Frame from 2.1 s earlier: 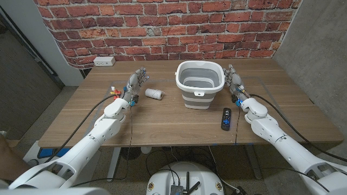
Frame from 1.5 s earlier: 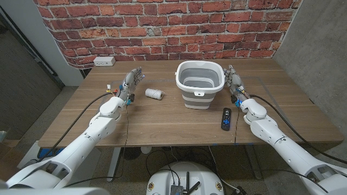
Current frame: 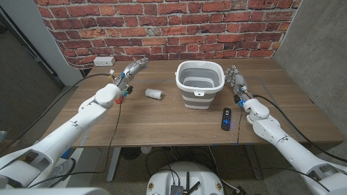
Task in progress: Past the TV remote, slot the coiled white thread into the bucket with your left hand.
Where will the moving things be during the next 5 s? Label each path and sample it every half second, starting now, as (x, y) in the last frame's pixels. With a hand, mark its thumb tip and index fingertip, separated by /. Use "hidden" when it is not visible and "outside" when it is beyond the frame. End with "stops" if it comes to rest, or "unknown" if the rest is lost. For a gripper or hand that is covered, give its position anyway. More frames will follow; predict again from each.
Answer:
left robot hand: (146, 61)/(146, 58) (148, 65)/(149, 58) (150, 69)/(151, 60) (149, 74)/(152, 63) (146, 79)/(154, 67) (148, 84)/(156, 70) (149, 89)/(159, 73) (150, 94)/(160, 77) (149, 97)/(160, 81) (150, 99)/(161, 83) (151, 100)/(160, 85)

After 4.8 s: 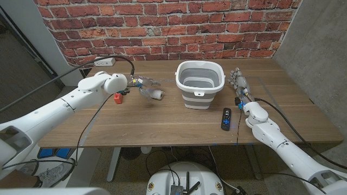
white thread spool: (155, 94) (155, 94) (155, 94) (155, 94) (154, 94) (153, 95) (152, 94) (151, 90) (150, 85) (151, 79) (151, 73)
left robot hand: (151, 100)/(160, 85) (150, 100)/(160, 86) (151, 100)/(159, 88) (151, 100)/(159, 89) (151, 100)/(157, 90) (150, 100)/(156, 91) (149, 99)/(155, 91) (148, 95)/(154, 86) (147, 90)/(153, 82) (147, 84)/(153, 76) (147, 78)/(153, 69)

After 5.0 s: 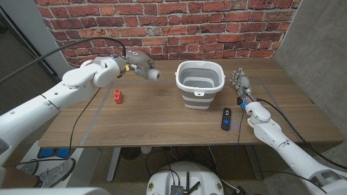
white thread spool: (151, 73) (155, 64) (163, 54) (174, 51) (184, 50) (193, 53) (197, 60) (201, 67) (204, 74) (203, 81) (202, 85)
left robot hand: (147, 78)/(153, 69) (151, 69)/(157, 60) (157, 59)/(164, 50) (168, 56)/(174, 46) (178, 55)/(185, 45) (186, 58)/(193, 48) (191, 65)/(198, 56) (195, 71)/(203, 63) (198, 78)/(205, 70) (197, 84)/(205, 76) (196, 87)/(205, 80)

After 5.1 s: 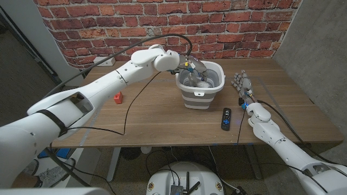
left robot hand: (196, 88)/(205, 81) (196, 89)/(206, 83) (196, 89)/(207, 84) (196, 89)/(207, 85) (197, 86)/(208, 80) (198, 83)/(208, 75) (199, 79)/(208, 69) (198, 73)/(204, 61) (194, 66)/(198, 53) (186, 58)/(186, 46) (176, 55)/(172, 45)

